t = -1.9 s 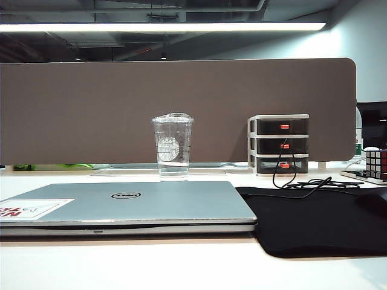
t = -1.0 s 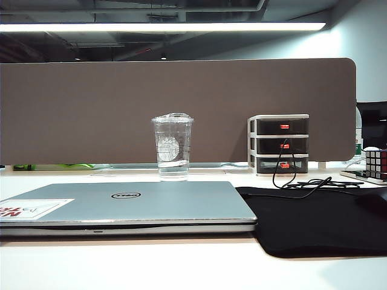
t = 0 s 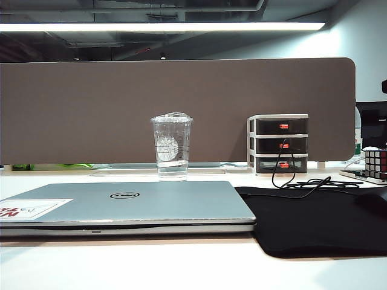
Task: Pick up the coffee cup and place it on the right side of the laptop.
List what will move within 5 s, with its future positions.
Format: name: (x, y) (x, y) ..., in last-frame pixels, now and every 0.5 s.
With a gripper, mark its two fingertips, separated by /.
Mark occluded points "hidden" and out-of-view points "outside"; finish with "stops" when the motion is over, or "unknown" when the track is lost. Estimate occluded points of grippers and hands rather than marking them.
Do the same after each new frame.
robot's left gripper: outside outside (21, 55)/(51, 31) (39, 69)/(71, 57) (78, 94)/(105, 89) (109, 124)/(129, 120) (125, 138)/(141, 135) (135, 139)/(153, 137) (147, 135)/(161, 135) (157, 147)/(167, 145) (164, 149)/(172, 147)

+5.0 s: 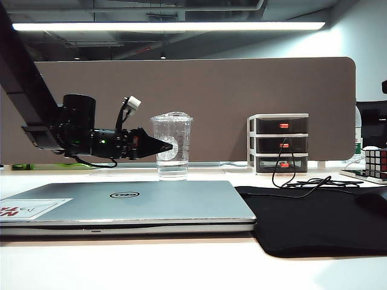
clear plastic lidded coffee cup: (172, 147) (175, 146) (177, 146) (177, 146) (176, 146) (179, 137) (201, 121) (229, 105) (250, 103) (255, 112) (286, 123)
robot's left gripper: (164, 149)/(172, 147) (177, 155)/(186, 155) (179, 152)/(190, 154) (179, 146)/(191, 149) (181, 145)/(188, 147) (185, 136)/(190, 137) (212, 107)/(214, 105) (242, 106)/(241, 100) (265, 106)/(262, 99) (269, 114)/(266, 109) (302, 125)/(303, 122)

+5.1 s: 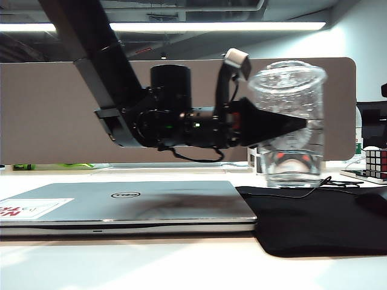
clear plastic lidded coffee cup: (290, 124) (307, 139) (316, 150) stops
robot's left gripper: (306, 125)/(309, 122) (318, 136)/(330, 136) (326, 148)/(340, 151) (332, 157)/(350, 162) (309, 158)/(321, 162) (244, 159)/(238, 156) (201, 123)/(201, 122) (146, 75)/(146, 74) (54, 59)/(55, 58) (16, 46)/(17, 45) outside

